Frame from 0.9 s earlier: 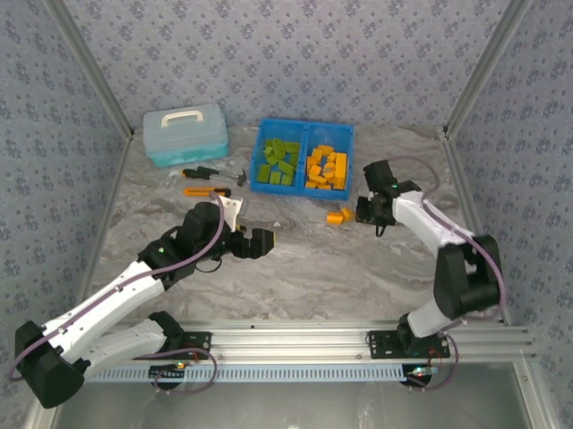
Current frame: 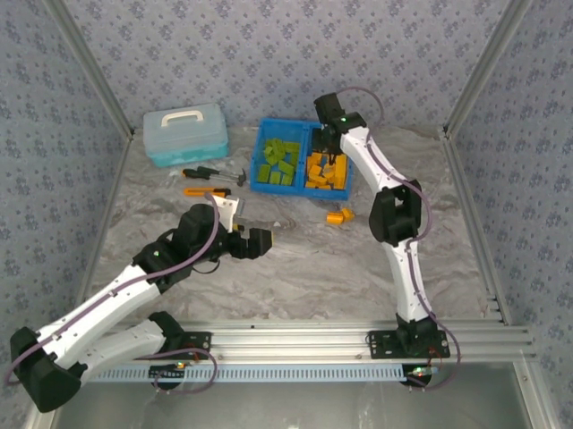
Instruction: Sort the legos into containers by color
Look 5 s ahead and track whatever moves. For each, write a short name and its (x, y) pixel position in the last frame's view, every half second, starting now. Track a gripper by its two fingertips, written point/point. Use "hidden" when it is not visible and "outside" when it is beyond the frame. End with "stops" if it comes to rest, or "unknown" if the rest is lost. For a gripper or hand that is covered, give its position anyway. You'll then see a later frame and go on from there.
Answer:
orange rectangular lego brick: (334, 218) hidden hidden hidden hidden hidden (323, 151) stops
robot's left gripper: (244, 230)/(271, 235) (244, 230)/(271, 234) (247, 230)/(274, 235) (246, 229)/(274, 234) (246, 229)/(273, 234) (246, 228)/(273, 233) (247, 228)/(274, 233) (252, 227)/(280, 232) (260, 224)/(287, 231) stops
robot's right gripper: (319, 146)/(331, 147) (333, 169)/(354, 170) (326, 223)/(354, 227) (322, 214)/(342, 219) (327, 209)/(341, 212) (320, 136)/(334, 140) (320, 131)/(343, 134) (345, 214)/(374, 213) (341, 217)/(361, 218) (341, 212)/(351, 212) (339, 171)/(348, 171)

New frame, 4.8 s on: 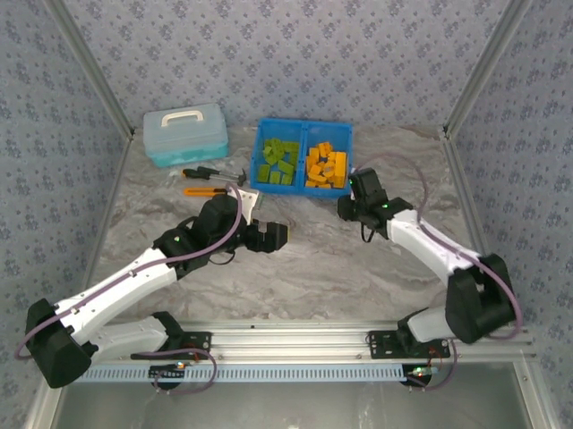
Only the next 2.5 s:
robot's left gripper: (258, 224)/(286, 230) (250, 222)/(278, 228) (232, 222)/(262, 228) (166, 217)/(202, 214) (148, 229)/(181, 223) (161, 211)/(191, 207)
robot's right gripper: (344, 205)/(353, 205) (322, 138)/(331, 139) (320, 148)/(338, 147) (379, 187)/(412, 191) (385, 211)/(416, 214) (382, 206)/(412, 208)

